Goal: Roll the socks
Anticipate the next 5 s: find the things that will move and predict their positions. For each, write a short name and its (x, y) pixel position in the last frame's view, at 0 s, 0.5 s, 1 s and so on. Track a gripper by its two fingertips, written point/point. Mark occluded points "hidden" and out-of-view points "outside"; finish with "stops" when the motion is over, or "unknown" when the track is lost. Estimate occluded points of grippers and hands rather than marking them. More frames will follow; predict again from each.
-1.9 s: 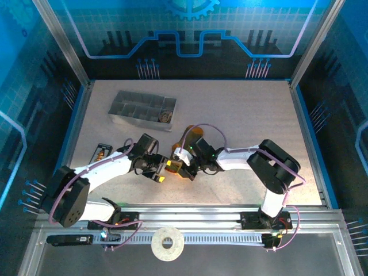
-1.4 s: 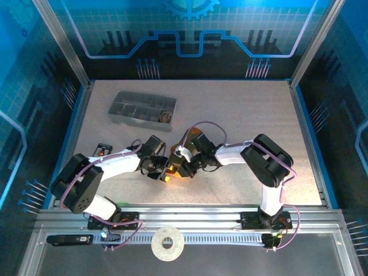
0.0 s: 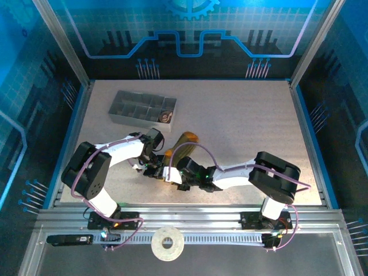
olive and orange socks: (179, 155) (178, 150) (178, 149) (178, 149) (179, 148) (182, 148) stops
robot's left gripper: (164, 178)/(164, 177) (159, 178)/(165, 163) (160, 169)/(164, 161) (160, 168)/(164, 162) (162, 167)/(166, 161) (165, 165)/(166, 163) (166, 164)/(167, 162) (166, 164)/(167, 163) (157, 167)/(165, 156) (163, 165)/(169, 156) (169, 166)/(171, 163)
robot's right gripper: (173, 179)/(173, 176) (175, 170)/(175, 170) (174, 169)/(174, 169) (175, 168)/(175, 168) (175, 167)/(175, 167) (175, 167)/(177, 167) (181, 181)/(184, 167) (174, 168)/(173, 161) (175, 165)/(175, 164) stops

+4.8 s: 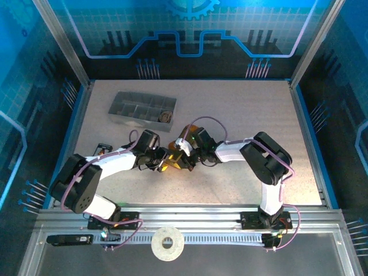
olive and orange socks: (183, 146) (180, 152) (177, 156) (174, 156) (173, 155) stops
robot's left gripper: (167, 165)/(172, 158) (168, 170)/(169, 167) (162, 177)/(163, 175) (160, 177)/(162, 173) (151, 179)/(156, 166) (156, 172)/(160, 163) (160, 169)/(160, 169) (157, 173)/(157, 173) (157, 174)/(157, 174) (150, 175)/(155, 164) (151, 173)/(155, 164)
robot's right gripper: (177, 165)/(177, 164) (178, 173)/(181, 167) (176, 185)/(176, 172) (170, 175)/(170, 175) (169, 172)/(169, 172) (168, 170)/(168, 170) (169, 171)/(170, 170) (173, 187)/(174, 172) (167, 179)/(167, 173) (166, 174)/(166, 173) (167, 171)/(167, 170)

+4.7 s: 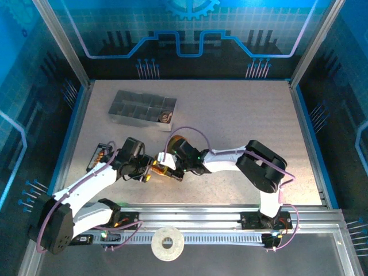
robot's left gripper: (149, 174)/(154, 164) (153, 172)/(157, 163) (158, 168)/(158, 167) (156, 172)/(157, 172) (155, 173)/(155, 171) (148, 175)/(154, 162) (153, 174)/(158, 165) (160, 168)/(161, 166) (159, 171)/(160, 170) (158, 171)/(159, 170) (151, 176)/(156, 163)
robot's right gripper: (166, 173)/(166, 172) (168, 170)/(168, 170) (171, 174)/(174, 169) (170, 180)/(170, 168) (168, 174)/(168, 173) (168, 173)/(168, 172) (169, 171)/(169, 171) (169, 172)/(170, 170) (168, 182)/(169, 167) (166, 172)/(166, 170) (168, 170)/(168, 170)

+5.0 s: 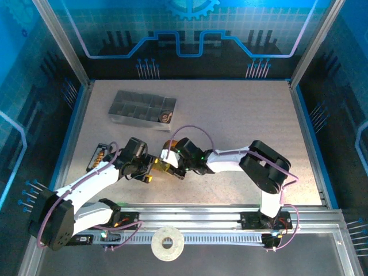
olive and orange socks: (168, 156) (168, 160) (168, 163) (168, 166) (167, 164) (167, 162) (169, 161) (170, 161) (170, 162) (168, 161) (164, 158)
robot's left gripper: (151, 176)/(156, 163) (157, 172)/(161, 160) (160, 168)/(160, 168) (155, 176)/(156, 175) (155, 176)/(157, 173) (152, 172)/(157, 160) (157, 172)/(163, 161) (162, 167)/(163, 166) (161, 170)/(161, 169) (159, 171)/(161, 167) (147, 170)/(154, 156)
robot's right gripper: (168, 170)/(168, 169) (168, 168)/(169, 168) (170, 170)/(171, 169) (168, 187)/(168, 175) (165, 175)/(165, 175) (171, 171)/(171, 171) (171, 170)/(171, 170) (173, 172)/(175, 167) (172, 185)/(173, 172) (168, 171)/(168, 171) (167, 169)/(167, 169)

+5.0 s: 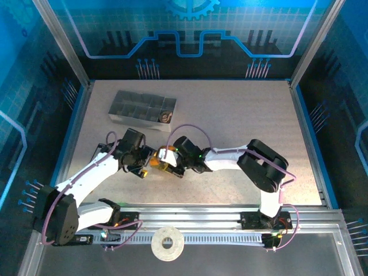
olive and orange socks: (164, 158) (165, 157) (167, 158) (167, 159) (164, 159) (161, 158) (163, 157) (163, 160) (159, 169) (159, 167) (158, 163)
robot's left gripper: (146, 170)/(154, 156) (155, 172)/(161, 162) (162, 167)/(164, 162) (161, 167)/(163, 163) (157, 170)/(161, 163) (146, 170)/(151, 156) (154, 170)/(159, 157) (160, 162)/(162, 158) (152, 174)/(155, 170) (153, 173)/(156, 169) (146, 168)/(153, 154)
robot's right gripper: (167, 169)/(167, 169) (168, 167)/(168, 167) (170, 167)/(171, 165) (173, 178)/(174, 165) (167, 168)/(167, 166) (166, 166)/(166, 166) (167, 164)/(168, 163) (169, 164)/(171, 163) (170, 182)/(173, 167) (160, 176)/(160, 168) (162, 167)/(162, 166)

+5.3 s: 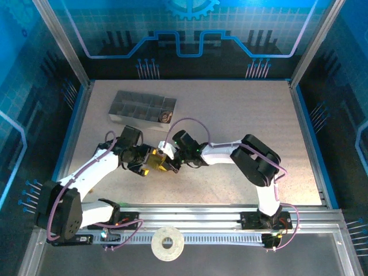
olive and orange socks: (157, 161) (158, 162) (160, 164) (163, 169) (151, 141) (148, 112) (152, 115) (156, 116) (159, 117) (162, 118) (164, 118)
robot's left gripper: (148, 169)/(154, 154) (152, 174)/(160, 157) (153, 173)/(161, 160) (156, 169)/(158, 166) (145, 140)/(147, 136) (140, 107)/(144, 104) (146, 108)/(150, 106) (149, 105)/(153, 104) (148, 108)/(152, 107) (148, 112)/(152, 112) (144, 113)/(158, 110)
robot's right gripper: (163, 166)/(163, 165) (164, 164)/(164, 164) (164, 165)/(164, 164) (165, 169)/(167, 166) (180, 144)/(188, 135) (195, 141)/(207, 130) (202, 142)/(215, 131) (205, 145)/(218, 134) stops

